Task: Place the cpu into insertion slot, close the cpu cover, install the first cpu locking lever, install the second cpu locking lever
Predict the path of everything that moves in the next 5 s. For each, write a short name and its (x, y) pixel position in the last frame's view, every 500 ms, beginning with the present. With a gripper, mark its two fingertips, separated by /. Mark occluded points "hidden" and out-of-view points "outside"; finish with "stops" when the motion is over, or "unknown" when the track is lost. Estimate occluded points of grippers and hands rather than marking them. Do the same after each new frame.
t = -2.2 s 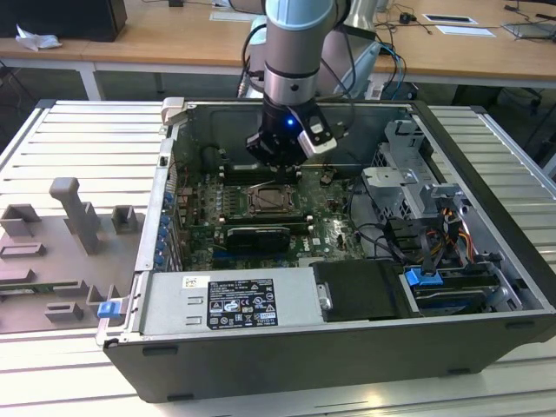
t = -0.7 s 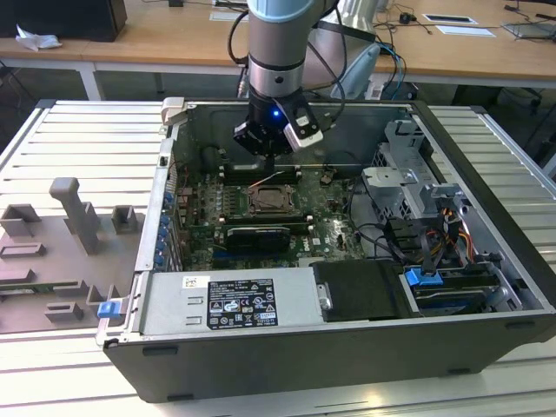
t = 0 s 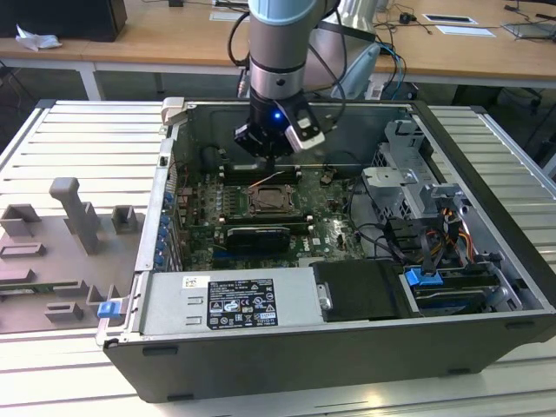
gripper: (270, 179)/(270, 179) (273, 180)/(273, 180) (274, 181)/(274, 181) (275, 183)/(275, 183) (277, 185)/(277, 185) (279, 189)/(278, 189) (279, 191)/(279, 191) (279, 193)/(279, 193) (279, 194)/(279, 194) (280, 188)/(279, 188) (280, 188)/(280, 188)

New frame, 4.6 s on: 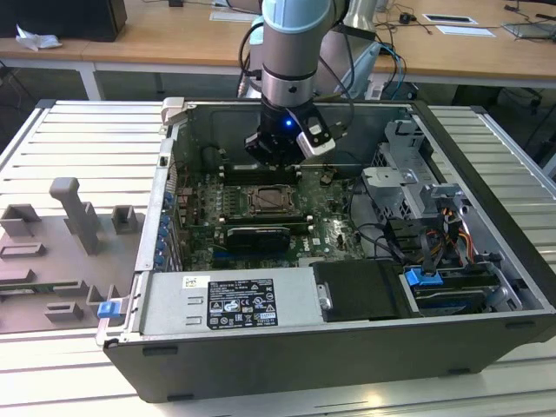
gripper: (280, 188)/(279, 188) (280, 188)/(280, 188) (280, 189)/(280, 189) (280, 190)/(280, 190) (280, 191)/(280, 191) (280, 189)/(280, 189) (281, 181)/(281, 181) (283, 191)/(283, 191) (283, 202)/(283, 202) (284, 207)/(283, 207) (285, 211)/(284, 211)

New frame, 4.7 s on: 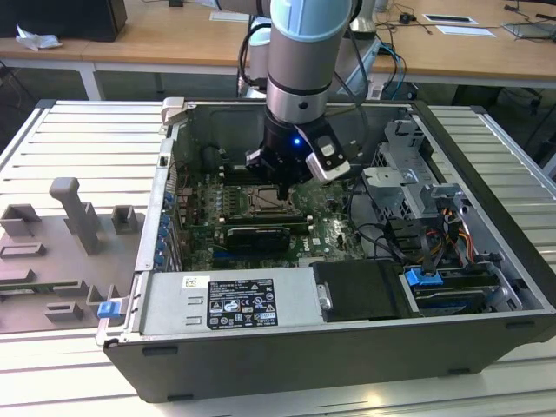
metal CPU locking lever: (270, 202) (270, 203) (270, 203) (269, 207) (269, 210) (269, 212) stops
gripper: (284, 208)/(284, 208) (285, 214)/(284, 214) (278, 216)/(278, 216) (268, 218)/(267, 218) (267, 222)/(267, 222) (262, 222)/(261, 223) (255, 223)/(255, 223) (250, 225)/(250, 225) stops

